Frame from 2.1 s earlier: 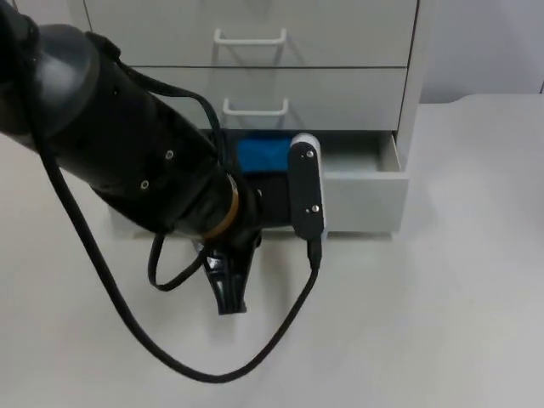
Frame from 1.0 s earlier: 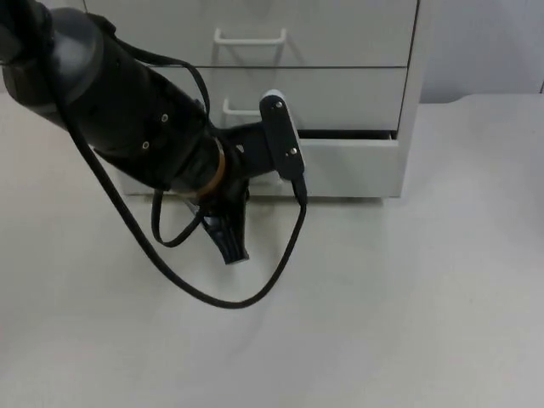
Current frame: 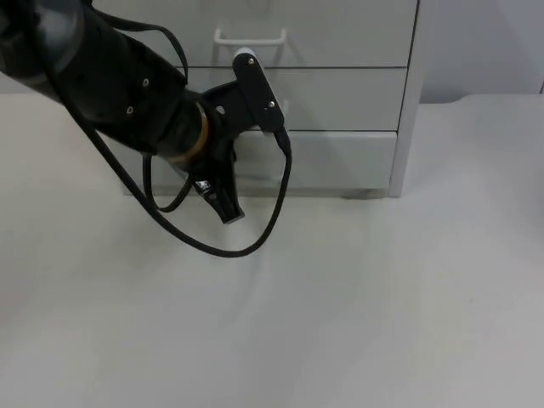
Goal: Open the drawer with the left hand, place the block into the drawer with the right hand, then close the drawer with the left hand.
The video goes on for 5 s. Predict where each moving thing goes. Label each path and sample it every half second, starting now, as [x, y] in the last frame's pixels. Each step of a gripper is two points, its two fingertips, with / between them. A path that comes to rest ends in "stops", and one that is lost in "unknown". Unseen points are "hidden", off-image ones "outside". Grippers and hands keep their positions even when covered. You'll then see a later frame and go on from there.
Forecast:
robot's left gripper: [226, 169]/[226, 169] [225, 165]/[225, 165] [217, 188]/[217, 188] [250, 200]/[250, 200] [253, 181]/[253, 181] [254, 180]/[254, 180] [254, 182]/[254, 182] [293, 139]/[293, 139] outside outside outside

